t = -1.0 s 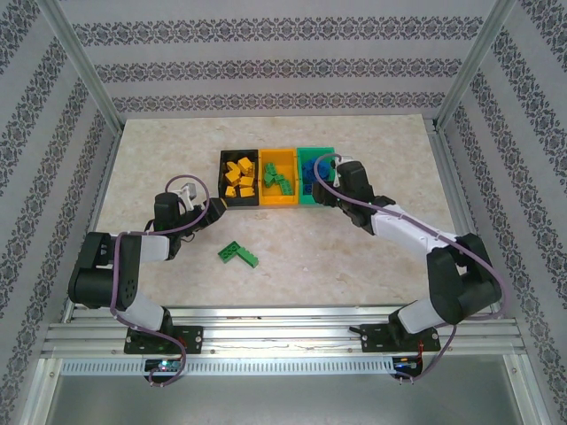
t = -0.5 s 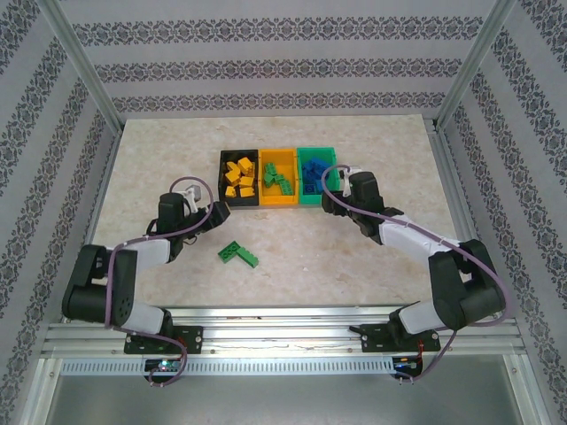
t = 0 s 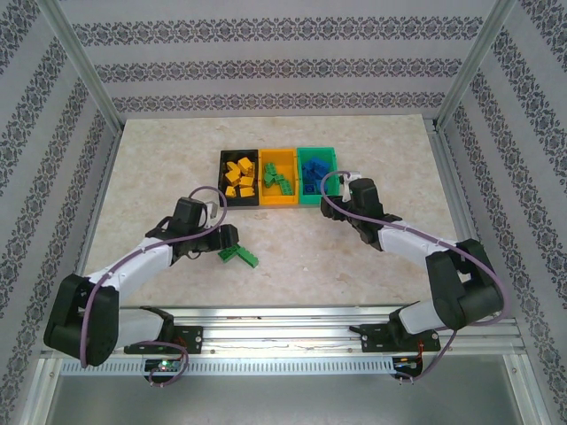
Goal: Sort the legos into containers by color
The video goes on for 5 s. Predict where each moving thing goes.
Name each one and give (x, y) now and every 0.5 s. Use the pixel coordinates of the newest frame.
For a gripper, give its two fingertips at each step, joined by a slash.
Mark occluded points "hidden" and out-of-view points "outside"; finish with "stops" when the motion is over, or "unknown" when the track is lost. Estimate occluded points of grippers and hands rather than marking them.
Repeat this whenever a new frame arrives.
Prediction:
wide green lego brick: (229, 251) (229, 251) hidden hidden hidden hidden (274, 179) hidden (269, 182) stops
robot's left gripper: (217, 240)/(235, 236) (214, 252)/(234, 252) (215, 253)/(235, 256) (222, 253)/(234, 256) (227, 244)/(235, 246) (262, 189)/(272, 190) (276, 169)/(290, 170) (255, 199)/(272, 202) (239, 241)/(257, 242) (243, 256)/(261, 257) (251, 256)/(257, 256)

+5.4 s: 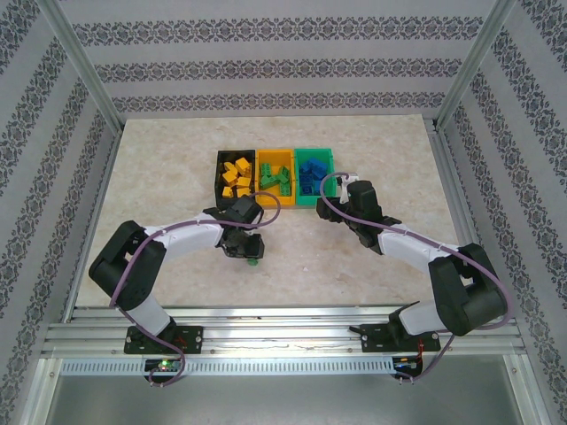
long green lego brick: (252, 254) hidden hidden hidden (283, 173) stops
robot's left gripper: (253, 254)/(259, 254) (267, 213)/(272, 214) (278, 172)/(283, 173) (274, 171)/(283, 174) (263, 178)/(280, 183) (237, 188)/(253, 191) (187, 197)/(203, 196) (144, 219)/(168, 209) (137, 228)/(167, 215) (157, 214)/(187, 209) (159, 201)/(189, 197)
robot's right gripper: (320, 201)/(338, 200) (320, 201)/(338, 200) (321, 200)/(338, 200) (321, 200)/(338, 199) (321, 200)/(338, 200) (321, 199)/(338, 199) (331, 195)/(349, 195) (378, 181)/(400, 186) (383, 194)/(409, 199) (374, 196)/(400, 198) (370, 192)/(400, 194)

